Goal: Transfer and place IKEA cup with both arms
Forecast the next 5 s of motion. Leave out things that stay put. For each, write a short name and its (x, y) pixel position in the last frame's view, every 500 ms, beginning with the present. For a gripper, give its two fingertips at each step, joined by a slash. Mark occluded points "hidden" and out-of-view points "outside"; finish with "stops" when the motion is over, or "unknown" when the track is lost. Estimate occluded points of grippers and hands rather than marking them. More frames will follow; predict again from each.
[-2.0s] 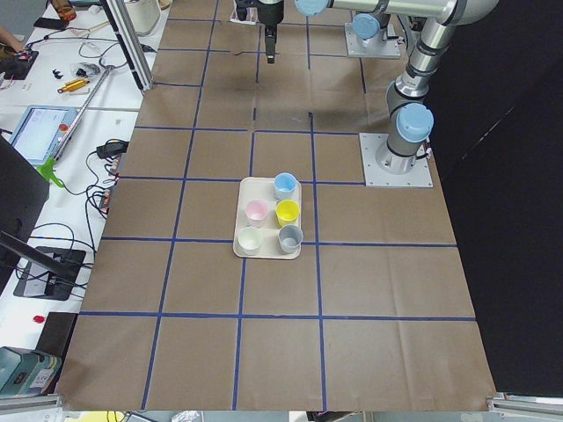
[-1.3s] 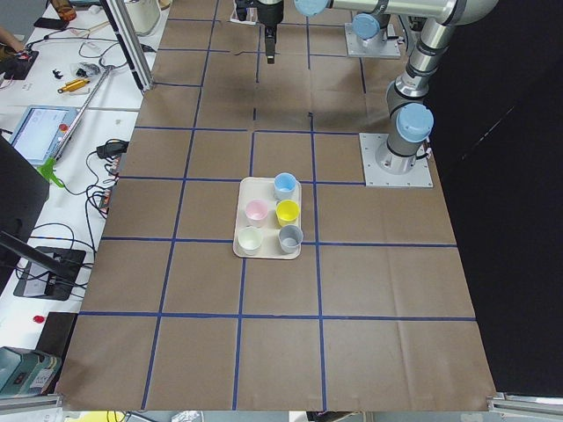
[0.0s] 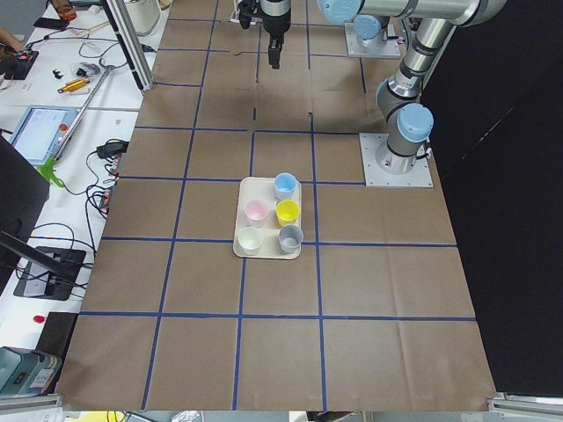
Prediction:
light blue cup: hidden hidden hidden hidden hidden hidden hidden hidden hidden (270, 68) (263, 116)
robot's left gripper: (276, 68)/(280, 45) (283, 57)/(283, 27) (271, 30)/outside (266, 10)/outside (265, 9)/outside (272, 4)/outside outside outside (275, 1)/outside (273, 51)/(273, 50) (264, 112)/(264, 111)
robot's right gripper: outside outside outside/(284, 2) outside/(285, 3) outside/(285, 3) outside/(285, 3) outside/(285, 3) outside outside outside outside

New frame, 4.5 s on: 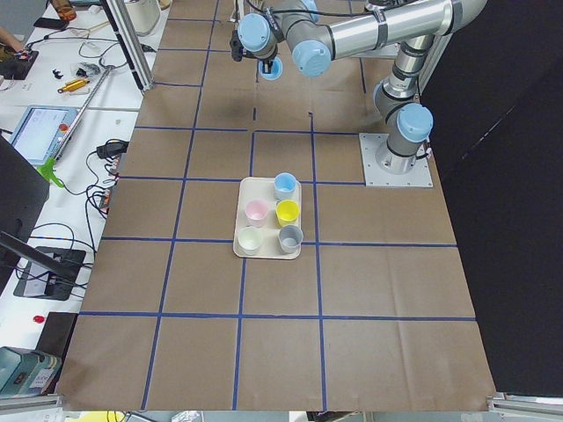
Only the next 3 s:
light blue cup: (270, 68) (262, 121) (257, 161) (256, 173) (256, 185) stops
robot's left gripper: (272, 58)/(272, 57) (263, 117)/(263, 116) (259, 159)/(259, 158) (258, 177)/(258, 176) (255, 181)/(258, 170) (251, 156)/(256, 135) (263, 97)/(267, 77)

